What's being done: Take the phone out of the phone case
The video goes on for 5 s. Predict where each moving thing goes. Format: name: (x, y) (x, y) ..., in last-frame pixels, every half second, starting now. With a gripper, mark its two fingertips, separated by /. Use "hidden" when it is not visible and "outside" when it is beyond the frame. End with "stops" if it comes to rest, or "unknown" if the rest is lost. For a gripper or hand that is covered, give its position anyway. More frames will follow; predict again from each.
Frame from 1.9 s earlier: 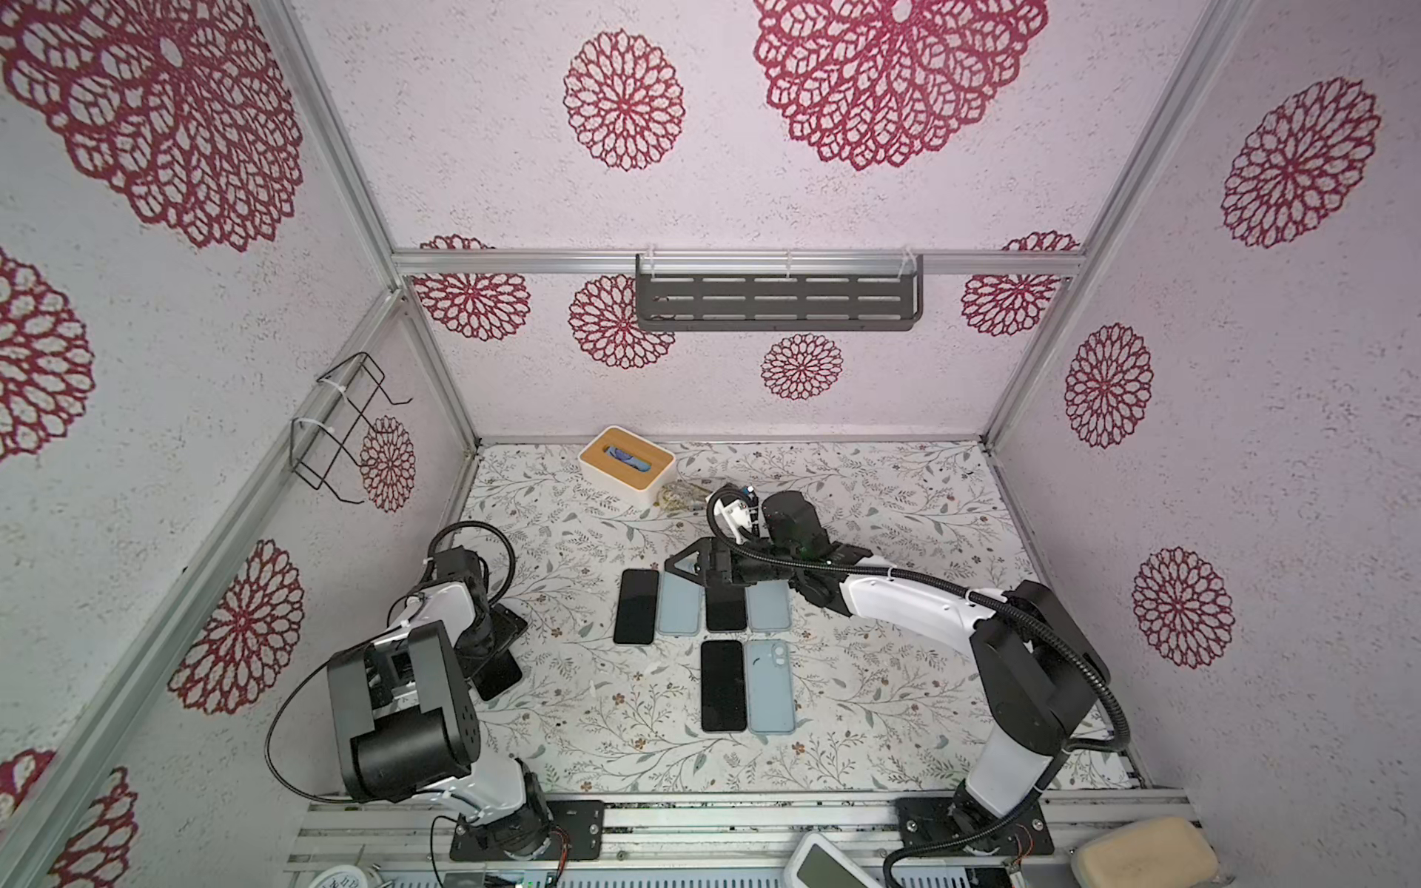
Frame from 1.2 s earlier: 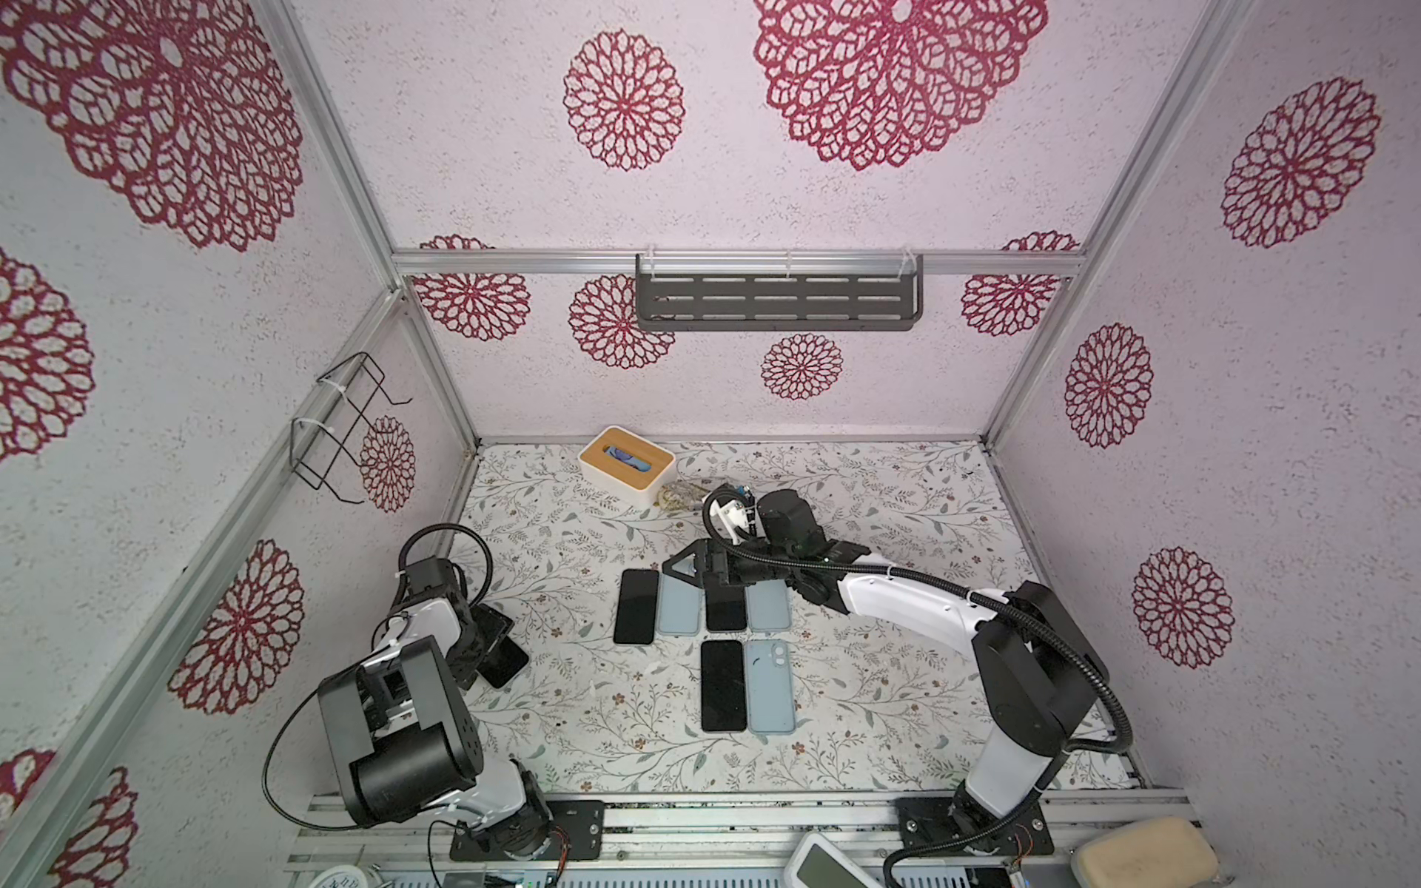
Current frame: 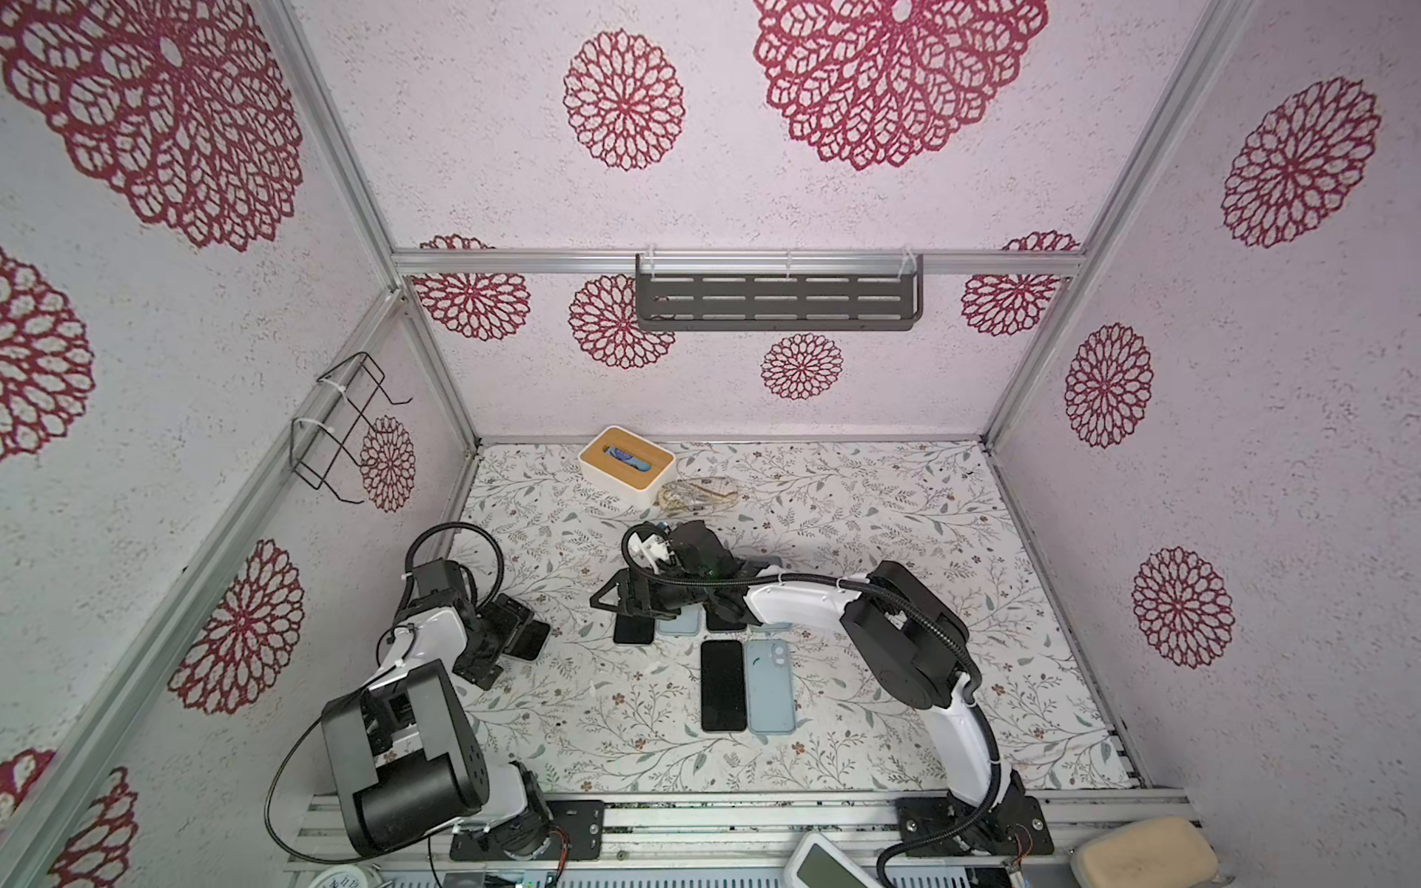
black phone: (515, 635) (513, 635) (515, 637) (522, 640) (544, 642) (588, 611) (633, 581) (688, 513) (699, 503) stops
light blue phone case: (515, 635) (513, 635) (515, 637) (522, 640) (544, 642) (588, 611) (633, 581) (688, 513) (699, 503) stops
robot's left gripper: (503, 668)/(531, 620) (497, 664)/(532, 616) (497, 659)/(528, 621) (510, 657)/(538, 619) (535, 658)/(560, 619) (542, 659)/(566, 620) (537, 590)/(570, 548) (634, 546)/(648, 513) (672, 507)/(670, 483) (680, 486)/(679, 483) (655, 469)/(656, 466)
robot's right gripper: (593, 600)/(625, 606) (592, 601)/(621, 606) (588, 596)/(613, 602) (573, 627)/(603, 632) (557, 639)/(587, 643) (570, 636)/(577, 637) (628, 602)/(632, 602) (727, 515)/(730, 516) (727, 522)/(728, 523) (728, 522)/(728, 523) (733, 538)/(736, 537)

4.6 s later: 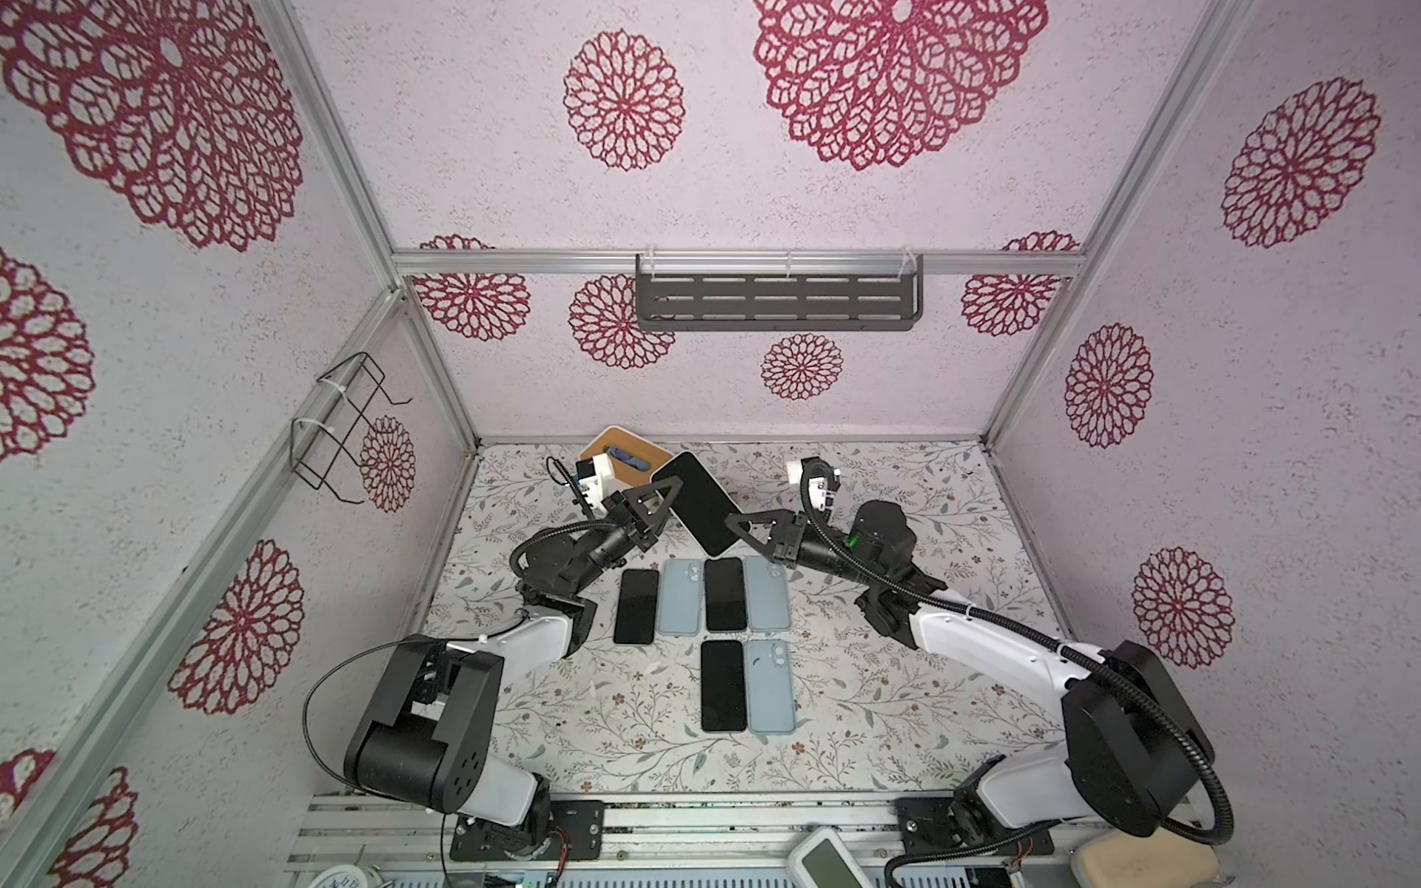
robot's left gripper: (680, 484)/(679, 482) (646, 461)/(647, 459) (650, 466)/(651, 464) (653, 467)/(653, 465) (653, 467)/(654, 465) (675, 479)/(674, 474) (637, 441)/(638, 437) (667, 470)/(670, 469) (685, 481)/(688, 481) (690, 479)/(692, 479) (691, 470)/(693, 469)
robot's right gripper: (728, 522)/(729, 523) (725, 548)/(726, 544) (704, 556)/(699, 544) (697, 548)/(696, 545) (698, 547)/(698, 545) (714, 552)/(717, 549) (755, 588)/(772, 560) (730, 584)/(737, 552) (720, 589)/(720, 561) (714, 578)/(713, 563) (715, 573)/(714, 568)

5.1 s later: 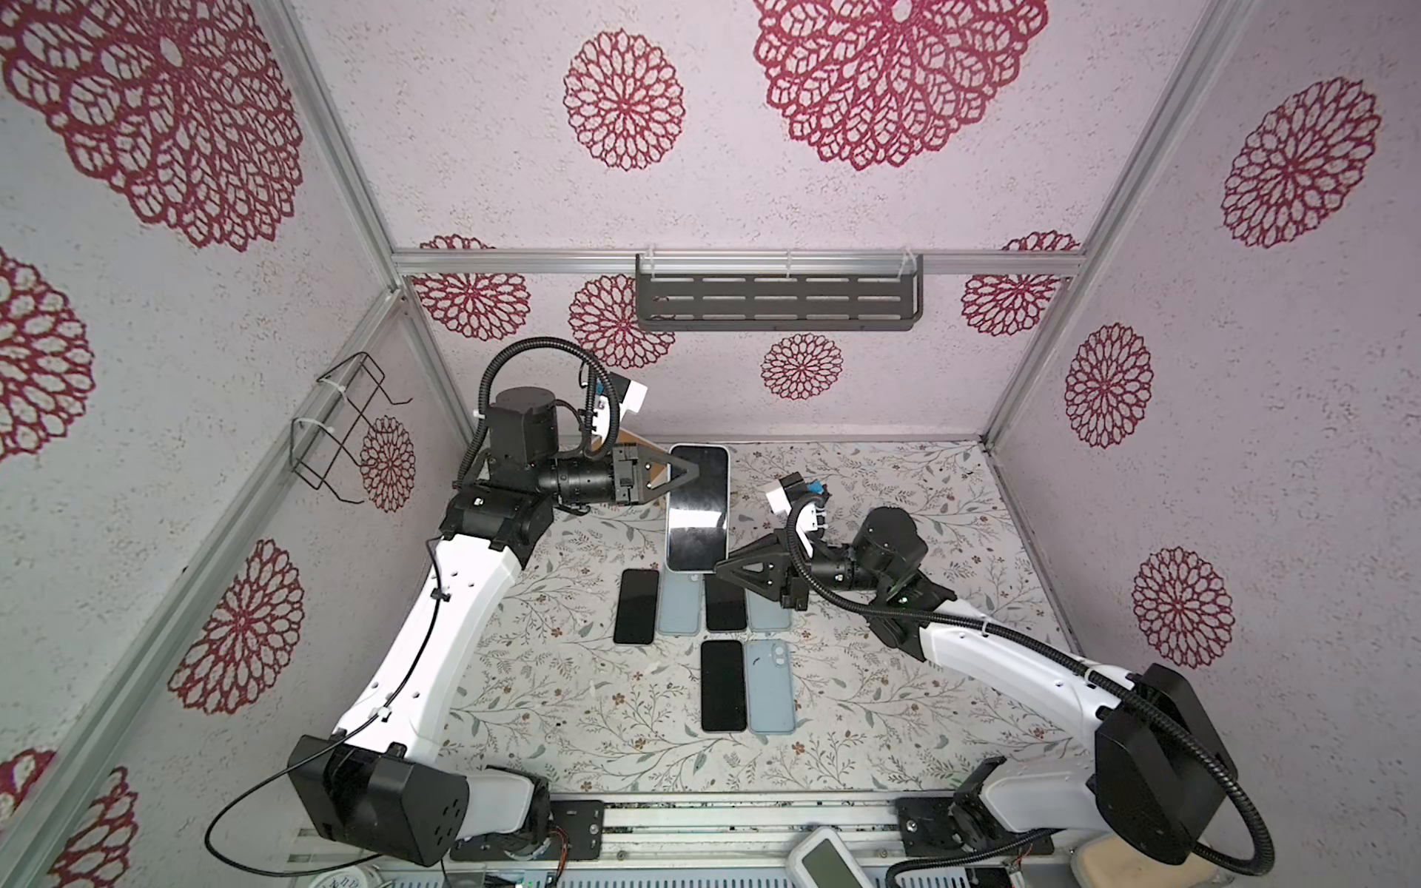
black phone: (697, 508) (702, 504) (710, 508) (710, 495) (712, 488) (713, 481) (714, 478) (718, 479) stops
light blue phone case: (697, 508) (702, 504) (710, 508) (710, 495) (712, 488) (713, 481) (714, 478) (718, 479) stops
robot's left gripper: (692, 470)/(695, 469) (705, 470)/(707, 467) (727, 478)/(729, 474) (722, 463)/(724, 459) (727, 451)/(728, 447) (728, 447)/(729, 443) (729, 448)/(731, 444) (730, 444)/(732, 440) (731, 449)/(733, 445) (732, 460)/(734, 456) (744, 460)/(745, 456)
robot's right gripper: (716, 572)/(715, 568) (716, 570)/(715, 565) (713, 570)/(713, 569) (726, 571)/(723, 549) (722, 554)/(717, 534) (719, 547)/(717, 540) (718, 549)/(716, 541) (720, 545)/(717, 539) (719, 547)/(719, 541) (724, 548)/(725, 543) (742, 550)/(746, 536)

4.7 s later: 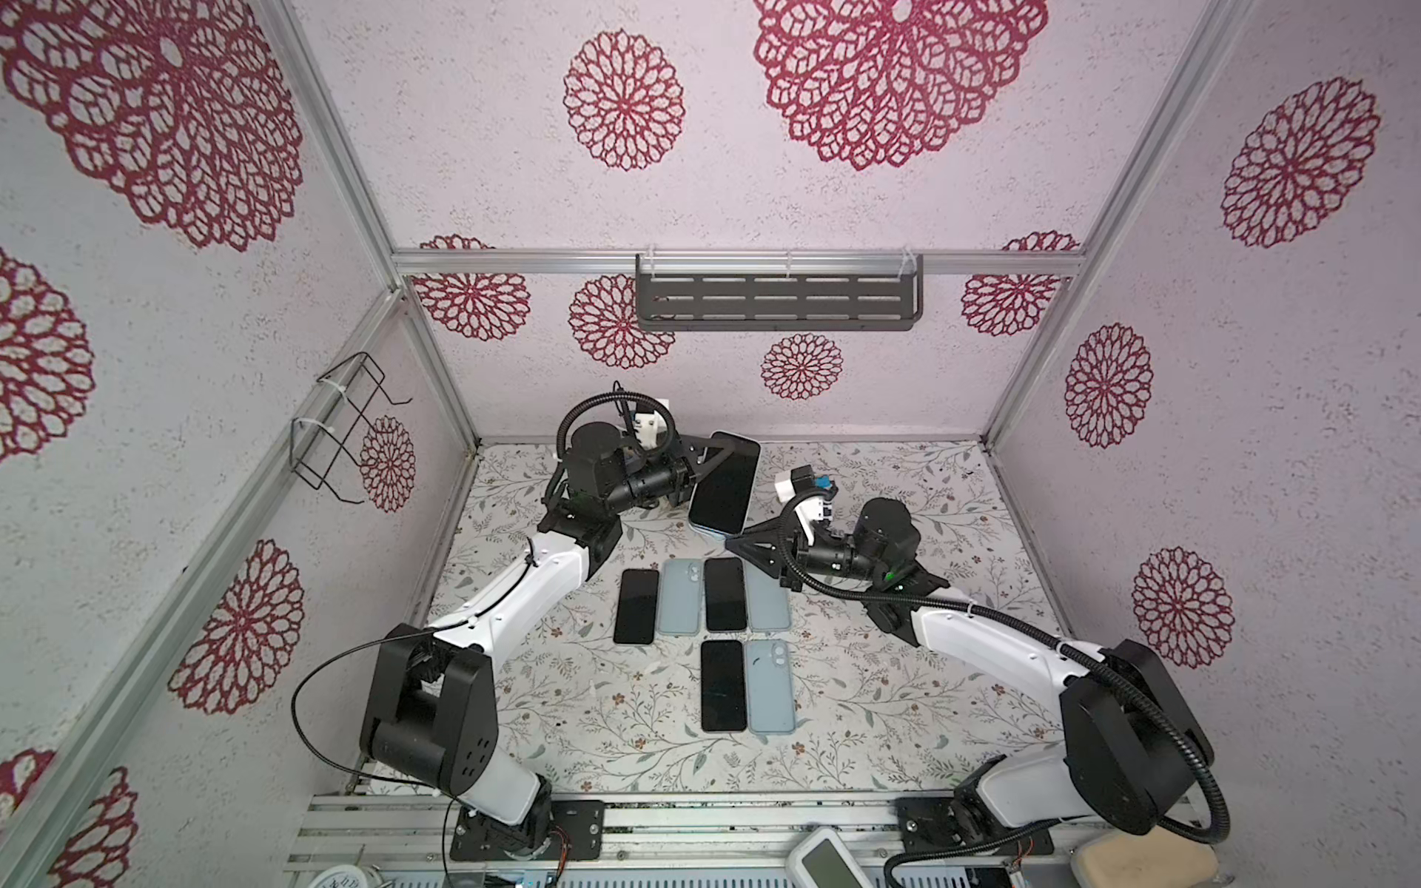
black phone: (724, 482) (732, 481) (739, 480) (739, 473) (750, 488) (751, 503) (760, 531) (762, 545) (766, 553) hidden hidden
light blue phone case: (724, 484) (732, 482) (739, 480) (739, 473) (750, 488) (751, 503) (760, 531) (762, 545) (766, 553) (773, 565) (775, 568)
robot's left gripper: (733, 453)/(735, 448) (742, 452)/(743, 448) (746, 439)/(747, 436) (745, 436)/(746, 432) (757, 451)/(757, 448) (750, 466)/(753, 459) (730, 510)/(755, 487) (743, 537)/(788, 545) (743, 554)/(783, 570) (756, 556)/(778, 568) (761, 560)/(773, 566)
robot's right gripper: (728, 542)/(728, 536) (753, 543)/(759, 530) (740, 552)/(747, 539) (743, 542)/(747, 532) (754, 522)/(756, 518) (757, 525)/(758, 525) (767, 553)/(768, 553) (768, 563)/(769, 564) stops

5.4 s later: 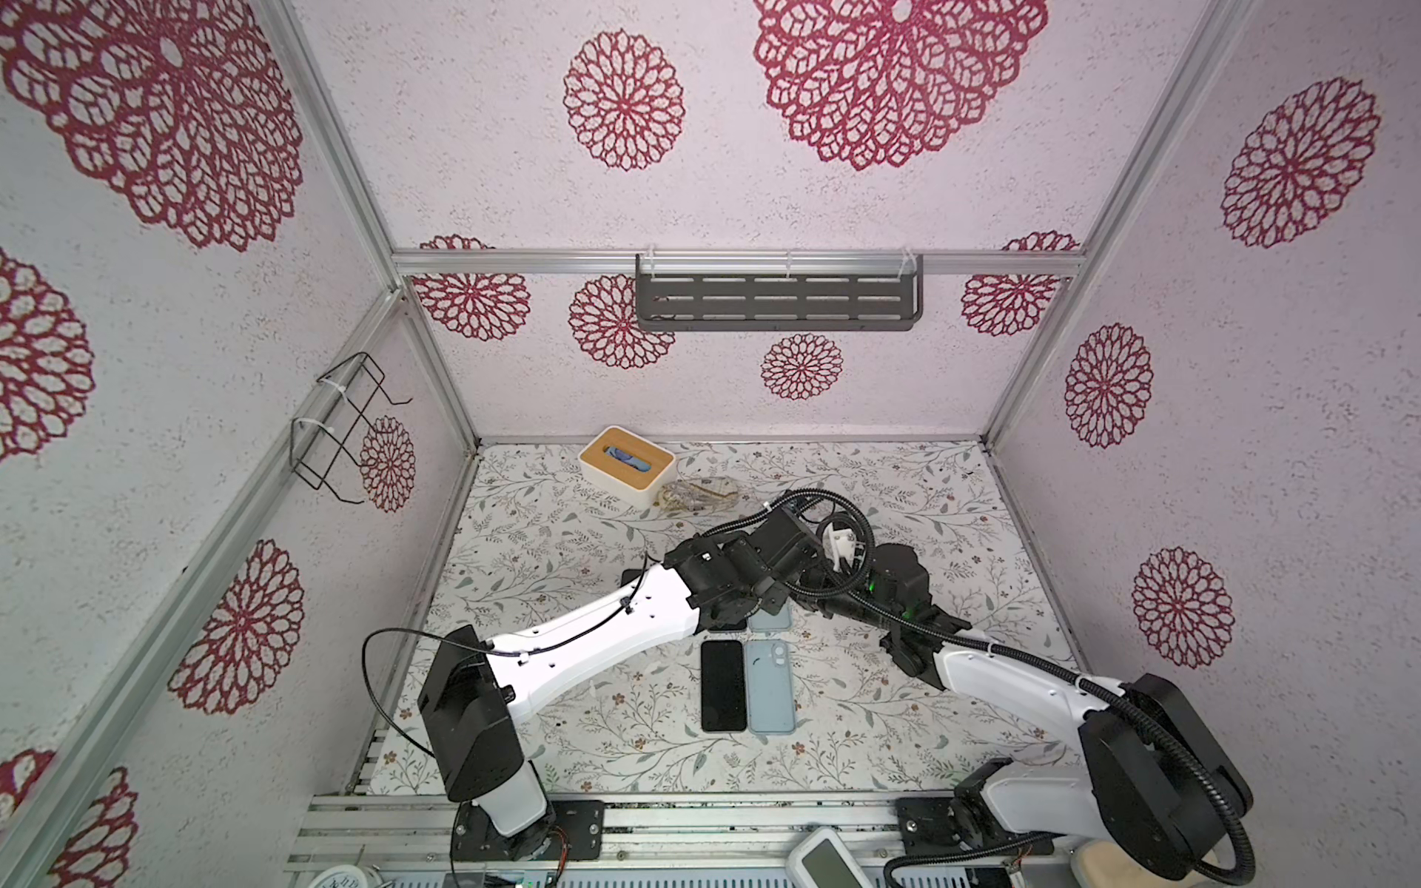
black phone: hidden hidden hidden hidden (664, 665) (634, 680) (626, 689) (626, 700) stops
light blue phone case: (775, 568) (775, 568) (773, 562) (760, 561) (749, 593) (730, 626) (722, 641) (713, 656) (690, 688) (676, 698) (671, 702)
robot's left gripper: (756, 559)/(766, 565) (751, 561)/(767, 570) (735, 567)/(742, 571) (687, 612)/(694, 615) (654, 697)/(660, 700) (629, 718)/(635, 721) (620, 718)/(627, 723) (608, 709)/(646, 725) (527, 699)/(594, 674) (532, 675)/(603, 655) (530, 670)/(602, 650)
robot's right gripper: (766, 570)/(766, 570) (765, 568)/(766, 569) (764, 568)/(765, 568) (769, 583)/(769, 583) (755, 623)/(756, 623) (738, 656)/(739, 656) (729, 667)/(730, 667) (731, 675)/(732, 676) (699, 711)/(700, 711) (678, 722)/(679, 723) (668, 716)/(694, 720)

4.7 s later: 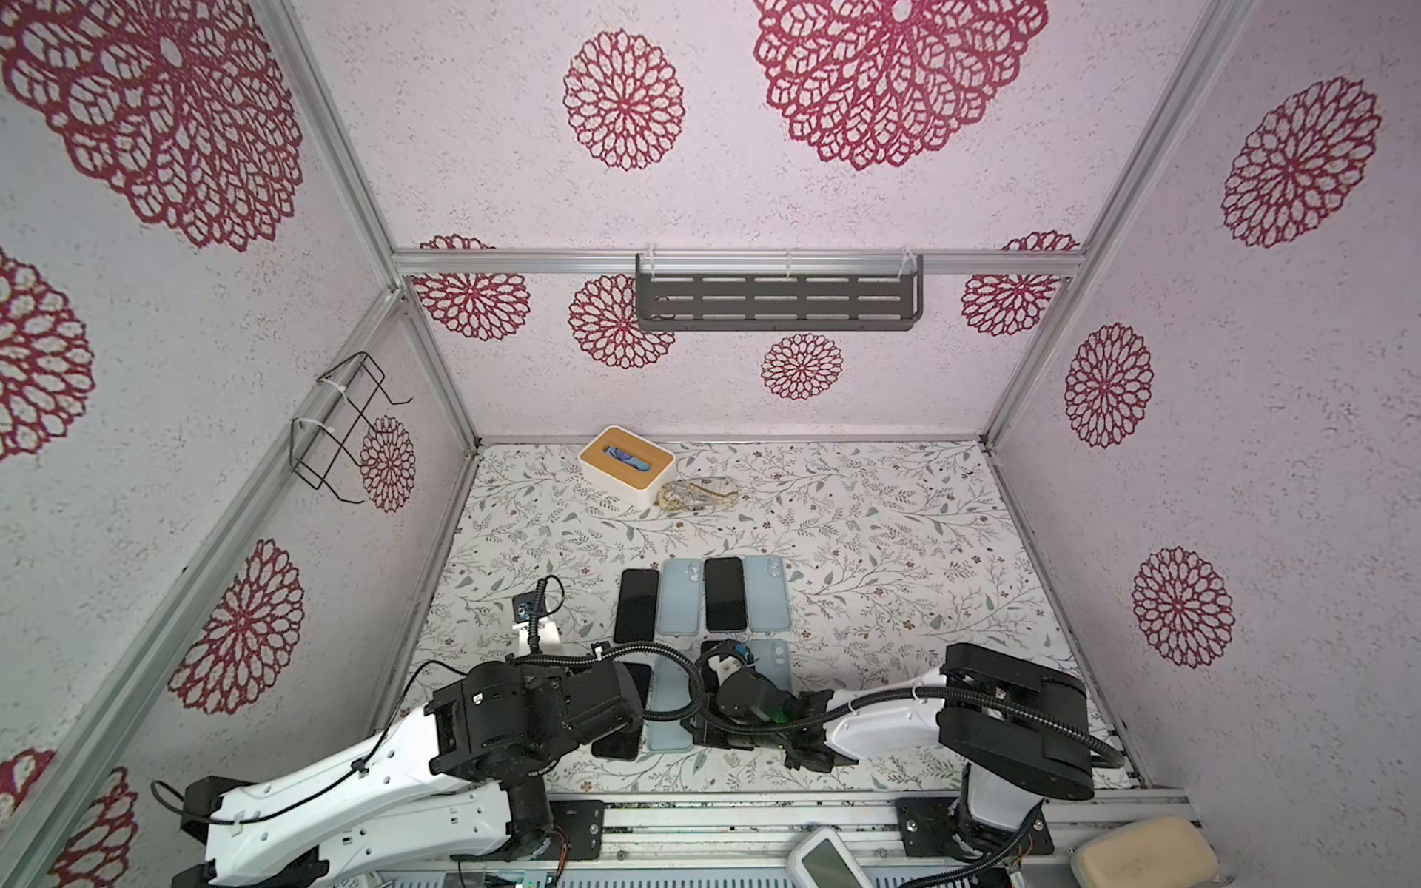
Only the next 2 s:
robot's left gripper: (531, 672)/(602, 652) (533, 664)/(605, 646) (544, 643)/(608, 617) (443, 616)/(492, 576) (477, 554)/(531, 535)
robot's right gripper: (683, 722)/(685, 723) (668, 710)/(707, 715) (741, 648)/(791, 643) (926, 588)/(981, 605) (916, 564)/(972, 572)

